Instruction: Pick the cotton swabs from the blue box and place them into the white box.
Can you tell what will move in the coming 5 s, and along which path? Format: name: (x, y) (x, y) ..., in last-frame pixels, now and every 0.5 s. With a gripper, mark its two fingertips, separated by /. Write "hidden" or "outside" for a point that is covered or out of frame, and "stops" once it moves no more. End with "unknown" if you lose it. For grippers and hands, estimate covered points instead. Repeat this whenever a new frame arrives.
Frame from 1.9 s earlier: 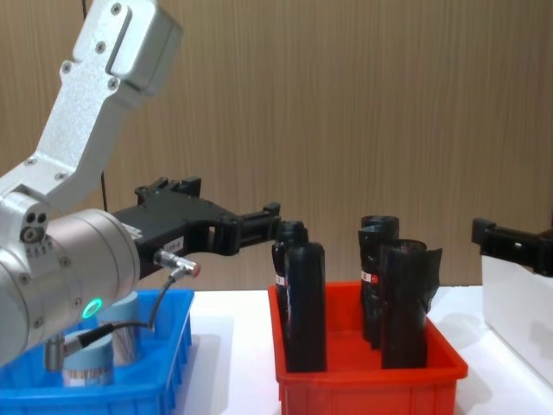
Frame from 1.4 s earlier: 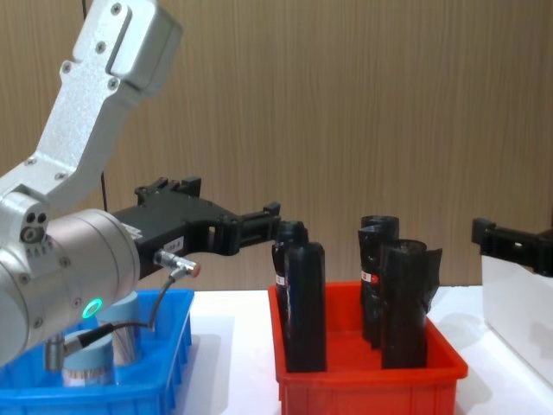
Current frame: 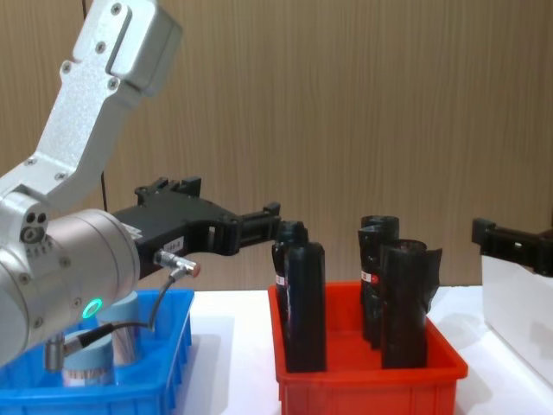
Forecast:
cotton swab jar with blue lid: (88, 367) (88, 367) (88, 367) (88, 367) (88, 367) (88, 367) (88, 367) (88, 367) (88, 367) (89, 367) (89, 356)
left gripper: (276, 221)/(195, 190) (262, 230)/(181, 204) (247, 239)/(166, 217) (209, 254)/(130, 239) (170, 277)/(91, 267) (138, 307)/(58, 300) (120, 321)/(42, 315) (117, 331)/(43, 326) (124, 338)/(52, 332) (125, 343)/(67, 338) (119, 333)/(74, 327)

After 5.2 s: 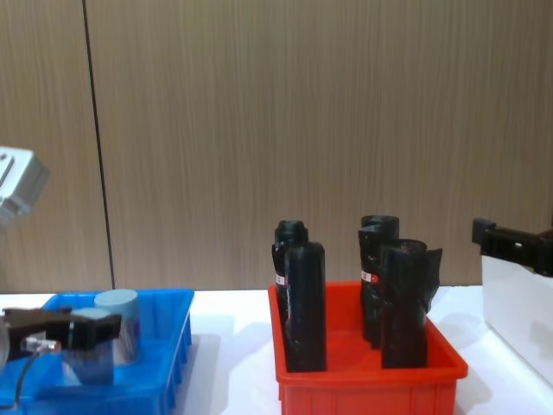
cotton swab jar with blue lid: (89, 348) (130, 275) (198, 206) (252, 180) (293, 175) (322, 173) (334, 170) (336, 170) stops
left gripper: (118, 326)/(74, 319) (159, 250)/(115, 239) (226, 178)/(184, 168) (279, 143)/(237, 136) (321, 131)/(279, 128) (350, 130)/(310, 127) (362, 127)/(321, 125) (364, 126)/(323, 125) stops
right gripper: (475, 232)/(551, 220) (475, 232)/(551, 220) (475, 232)/(551, 220) (475, 232)/(551, 220) (475, 232)/(551, 220) (475, 232)/(551, 220) (471, 231)/(548, 219) (450, 225)/(524, 213) (429, 219)/(501, 208) (406, 213)/(475, 202) (381, 204)/(445, 197)

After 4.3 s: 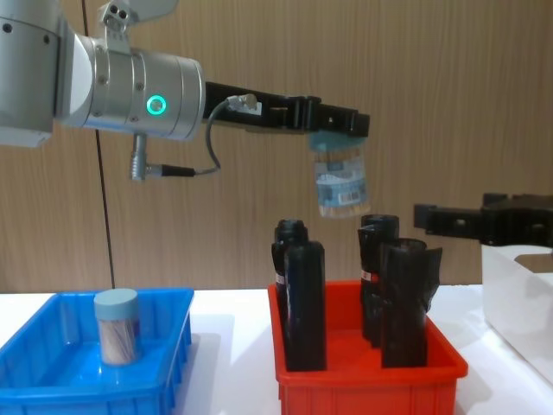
cotton swab jar with blue lid: (340, 169) (340, 169) (340, 169) (340, 169) (340, 169) (338, 168) (336, 167) (334, 166) (334, 162) (342, 166) (376, 179)
left gripper: (367, 125)/(327, 124) (367, 125)/(327, 124) (367, 125)/(327, 124) (367, 125)/(327, 124) (367, 125)/(327, 124) (367, 125)/(326, 124) (367, 125)/(326, 124) (367, 125)/(324, 124) (371, 125)/(315, 124) (374, 125)/(308, 124) (374, 125)/(308, 124)
right gripper: (416, 216)/(486, 204) (391, 207)/(457, 199) (366, 198)/(427, 194) (343, 191)/(400, 189) (327, 192)/(383, 190) (320, 190)/(369, 188) (316, 188)/(357, 185) (312, 185)/(346, 182) (310, 181)/(346, 178) (318, 184)/(355, 181) (353, 198)/(390, 193)

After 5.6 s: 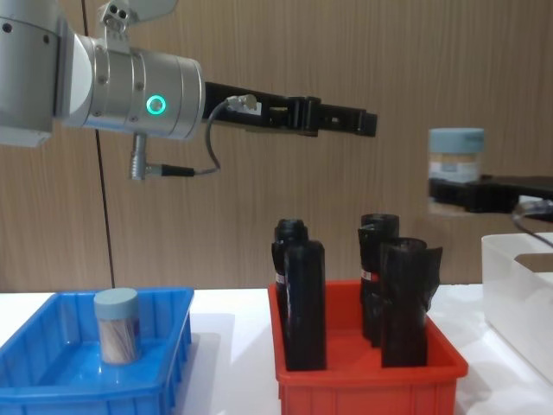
cotton swab jar with blue lid: (455, 171) (532, 170) hidden hidden hidden hidden hidden hidden hidden hidden hidden
right gripper: (430, 189)/(469, 186) (509, 189)/(543, 186) outside outside outside outside outside outside outside outside outside

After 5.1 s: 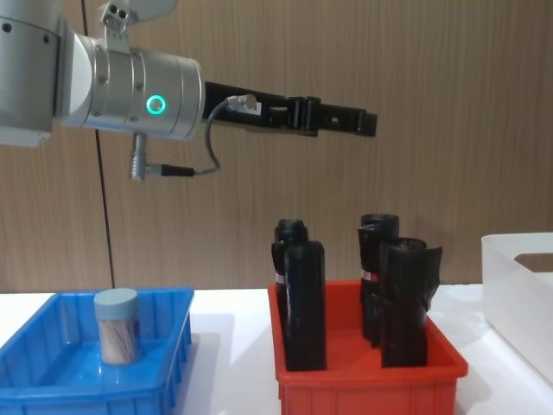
left gripper: (374, 125)/(308, 124) (354, 152)/(288, 144) (333, 179)/(267, 164) (309, 204)/(239, 180) (287, 217)/(210, 188) (279, 221)/(198, 190) stops
right gripper: outside outside (507, 220)/(551, 210) (486, 228)/(551, 217) (475, 232)/(551, 220) (474, 236)/(551, 224) (472, 244)/(549, 230) (470, 251)/(546, 237) (452, 255)/(519, 241) (430, 257)/(487, 246) (409, 260)/(455, 250)

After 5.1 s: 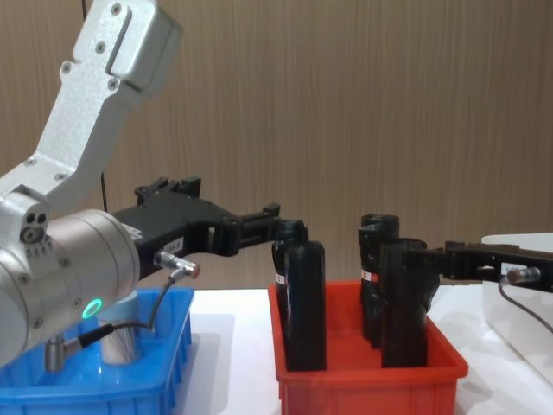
black bag roll with loose flap: (405, 311) (405, 311) (405, 311) (405, 311) (405, 311) (404, 310) (399, 309) (403, 297) (429, 235) (480, 162) (551, 145)
right gripper: (404, 260)/(448, 251) (404, 258)/(446, 247) (402, 256)/(443, 246) (400, 260)/(442, 247) (385, 263)/(430, 251) (370, 266)/(418, 255) (360, 267)/(397, 257) (366, 254)/(402, 245) (394, 190)/(431, 182) (444, 112)/(483, 107) (518, 96)/(551, 92)

